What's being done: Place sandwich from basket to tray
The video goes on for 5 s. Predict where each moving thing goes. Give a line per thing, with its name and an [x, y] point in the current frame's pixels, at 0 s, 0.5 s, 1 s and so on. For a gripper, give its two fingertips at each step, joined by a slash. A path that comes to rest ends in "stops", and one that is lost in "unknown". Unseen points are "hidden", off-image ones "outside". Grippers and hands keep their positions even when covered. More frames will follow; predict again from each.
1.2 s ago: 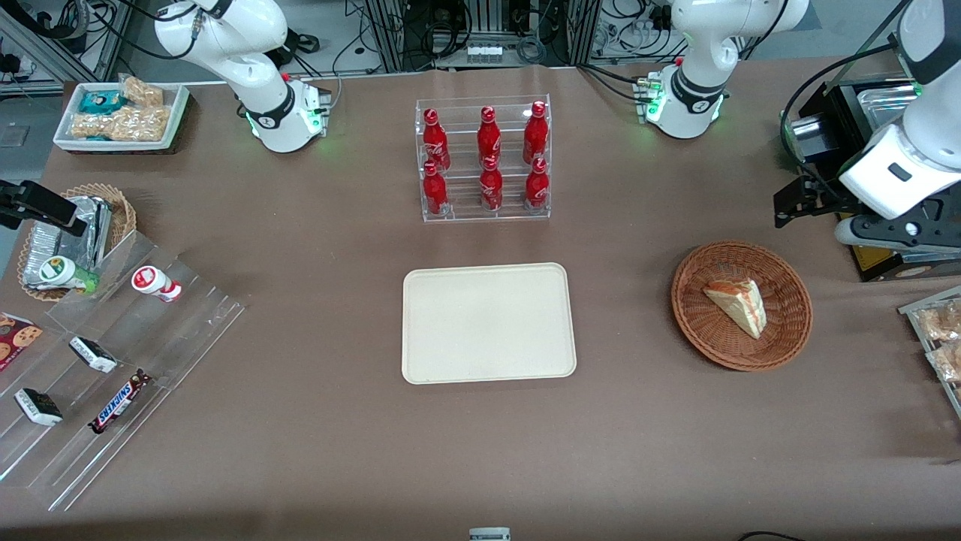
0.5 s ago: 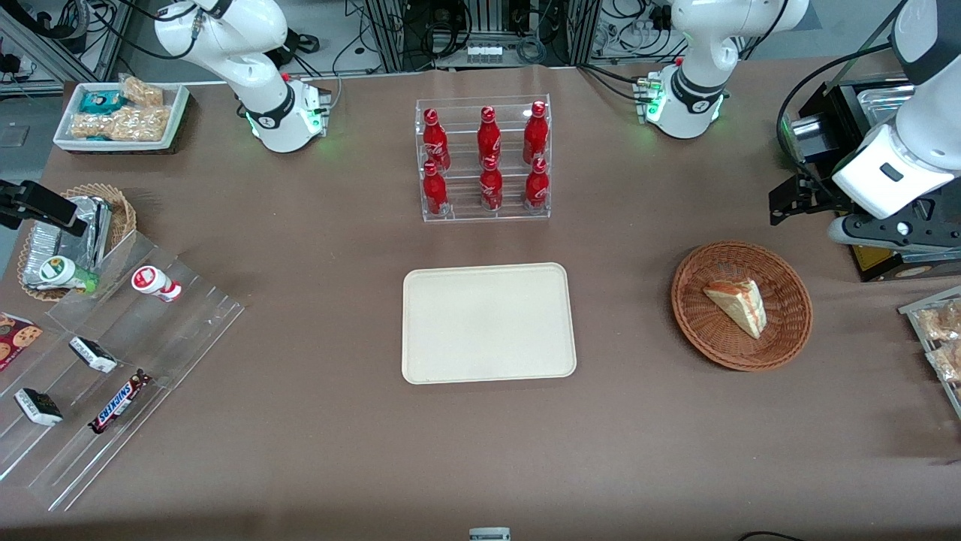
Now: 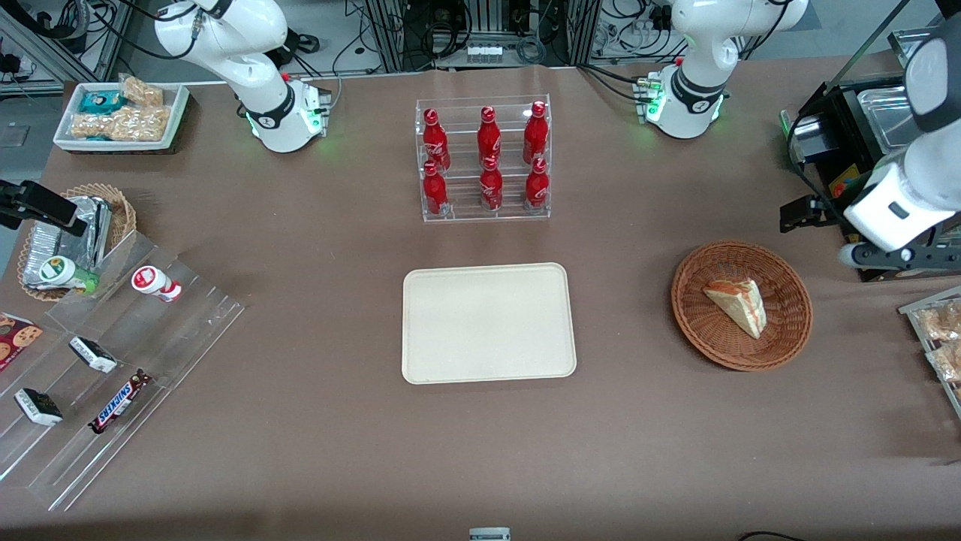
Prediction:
triangular sandwich: [739, 305] [739, 305] [739, 305] [739, 305] [741, 304] [705, 306] [597, 313] [526, 315] [481, 316] stops
gripper: [786, 226]/[844, 228] [774, 262]/[824, 257] [752, 287]/[788, 264] [742, 314]/[762, 281] [735, 302]/[745, 286] [713, 302]/[721, 294] [594, 300]/[601, 296] [504, 303]/[511, 302] [483, 302]/[489, 302] [475, 307]/[497, 304] [498, 287]/[545, 276]

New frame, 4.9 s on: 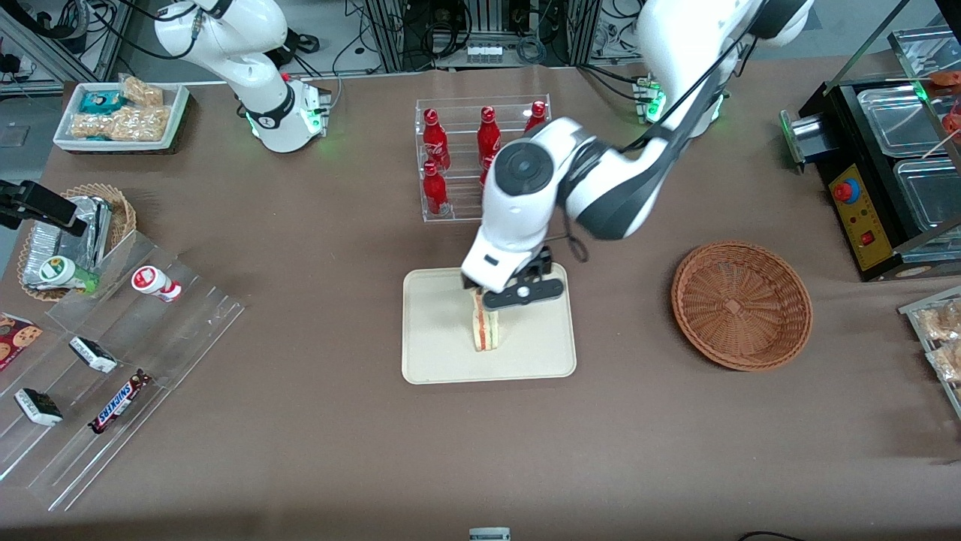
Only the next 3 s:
gripper: [481, 291]/[528, 282] [566, 301]/[613, 285] [651, 292]/[701, 279] [741, 267]/[796, 262] [784, 236]/[845, 241] [791, 230]/[853, 238] [784, 226]/[845, 234]

